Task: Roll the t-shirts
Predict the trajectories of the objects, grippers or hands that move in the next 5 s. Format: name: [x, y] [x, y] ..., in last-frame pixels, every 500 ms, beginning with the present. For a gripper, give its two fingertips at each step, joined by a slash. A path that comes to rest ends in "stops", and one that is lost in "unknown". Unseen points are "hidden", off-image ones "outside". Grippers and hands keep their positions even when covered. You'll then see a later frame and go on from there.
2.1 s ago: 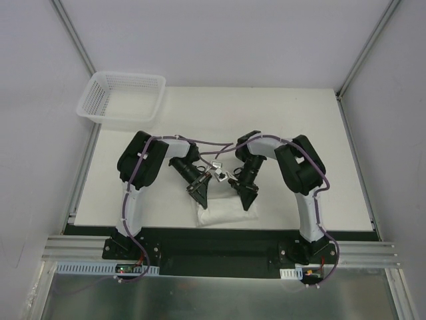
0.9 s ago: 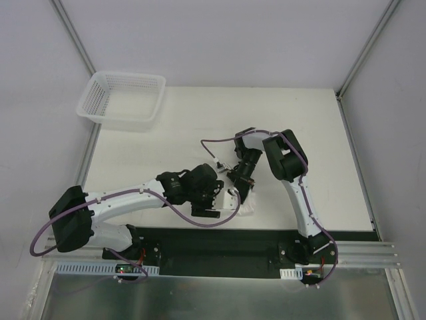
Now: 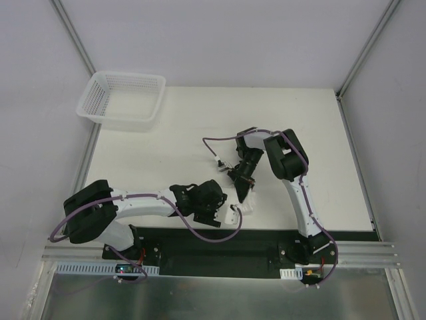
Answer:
rolled white t-shirt: [222, 203] [224, 199] [222, 201] [220, 203] [218, 204] [216, 201] [216, 199] [215, 197] [214, 195] [213, 192] [212, 190]
robot's left gripper: [211, 200]/[207, 216] [214, 201]/[214, 204] [215, 207]/[215, 209] [214, 207]/[214, 209] [211, 208]/[211, 209] [199, 196]/[200, 200] [193, 184]/[196, 198] [218, 195]/[214, 210] [222, 192]/[217, 209] [222, 183]/[216, 207] [220, 179]/[217, 197]
robot's right gripper: [241, 202]/[242, 202] [253, 173]/[256, 165] [262, 207]/[265, 183] [249, 212]/[244, 189] [241, 208]/[238, 197] [236, 203]/[235, 198] [237, 202]/[236, 199] [236, 199]/[237, 197] [234, 195]/[235, 194] [232, 193]/[233, 192] [232, 192]/[233, 191]

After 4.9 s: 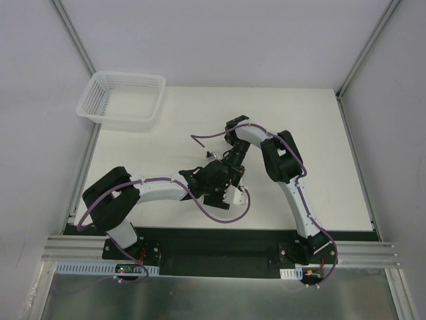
rolled white t-shirt: [212, 191] [211, 185] [207, 175] [199, 159] [176, 127] [125, 90] [101, 94] [102, 96] [104, 98] stops
robot's left gripper: [221, 179]/[217, 197] [220, 179]/[218, 188] [213, 173]/[213, 182] [205, 175]/[206, 183] [180, 111]/[186, 119] [120, 74]/[128, 79] [103, 93]/[111, 97] [103, 86]/[110, 90] [103, 91]/[110, 96] [106, 96]/[112, 102] [99, 96]/[104, 102]
robot's right gripper: [232, 192]/[233, 191] [236, 179]/[239, 173] [279, 151]/[286, 140] [294, 145]/[312, 137] [293, 148]/[310, 143] [289, 155]/[305, 153] [291, 156]/[309, 155] [288, 162]/[305, 157] [285, 161]/[301, 155] stops

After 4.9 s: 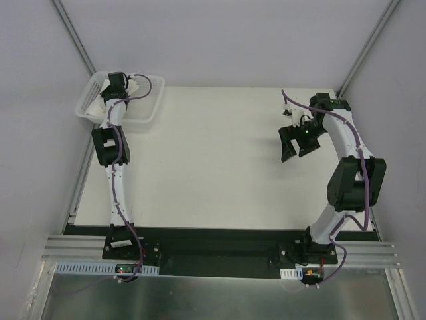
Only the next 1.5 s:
robot's left gripper: [101, 96]/[106, 102] [97, 97]/[102, 103] [94, 94]/[106, 111] [110, 85]/[124, 102]
robot's right gripper: [283, 161]/[299, 156] [282, 160]/[298, 155] [282, 159]/[298, 154] [282, 152]/[299, 147]

